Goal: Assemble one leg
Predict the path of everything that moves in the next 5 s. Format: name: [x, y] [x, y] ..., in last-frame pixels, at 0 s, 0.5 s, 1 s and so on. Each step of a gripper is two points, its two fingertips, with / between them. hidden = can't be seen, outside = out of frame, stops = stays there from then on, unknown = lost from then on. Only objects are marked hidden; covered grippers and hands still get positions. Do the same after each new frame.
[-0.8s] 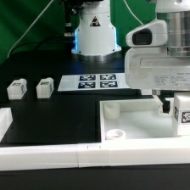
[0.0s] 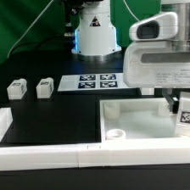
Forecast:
gripper: [178, 113]/outside [178, 112]/outside [184, 111]/[188, 117] [177, 109]/outside [170, 111]/outside [175, 113]/outside [179, 112]/outside [178, 112]/outside [185, 111]/outside [177, 109]/outside [168, 111]/outside

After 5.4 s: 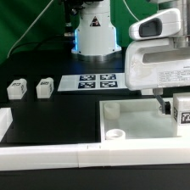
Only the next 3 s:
white table leg with tags: [183, 114] [184, 114] [178, 114] [176, 113] stops
gripper: [171, 113]/outside [175, 113]/outside [167, 113]/[187, 114] [163, 112]/outside [164, 83]/outside [167, 80]/outside [167, 80]/outside

